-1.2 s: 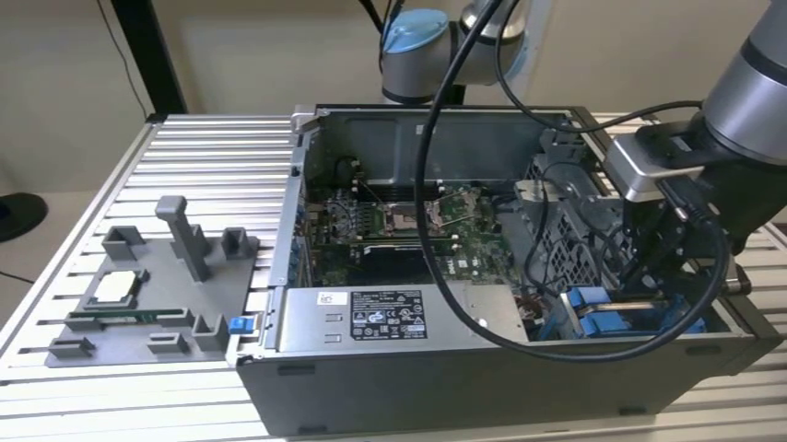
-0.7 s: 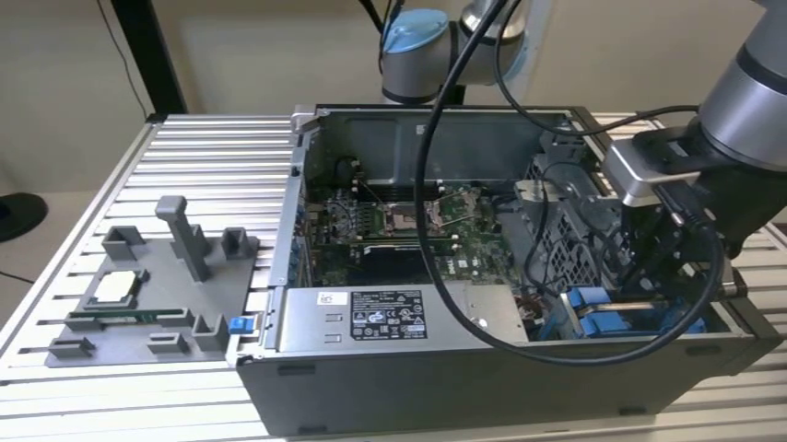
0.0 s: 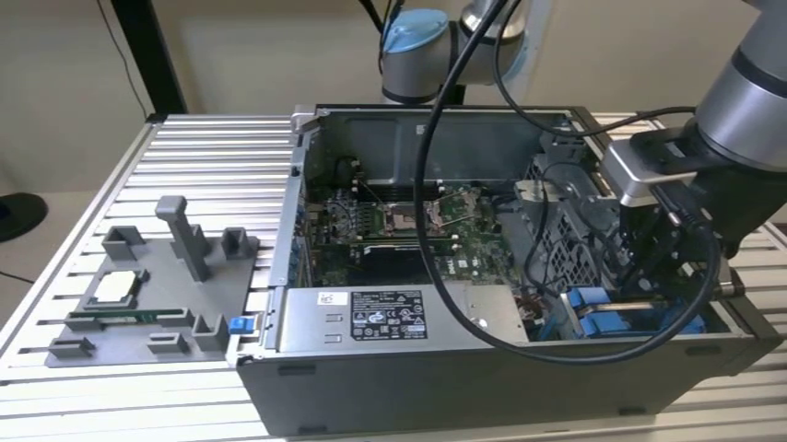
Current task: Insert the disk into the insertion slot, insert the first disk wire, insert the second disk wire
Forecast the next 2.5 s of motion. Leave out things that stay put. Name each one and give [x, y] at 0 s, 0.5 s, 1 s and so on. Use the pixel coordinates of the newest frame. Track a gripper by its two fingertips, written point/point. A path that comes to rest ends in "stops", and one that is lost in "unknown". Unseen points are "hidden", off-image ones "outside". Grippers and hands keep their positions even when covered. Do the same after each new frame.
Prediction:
gripper: [628, 287]/[628, 287] [612, 246]/[659, 321] [615, 241]/[662, 316] [624, 226]/[675, 302] [633, 211]/[688, 288] [635, 209]/[690, 286]

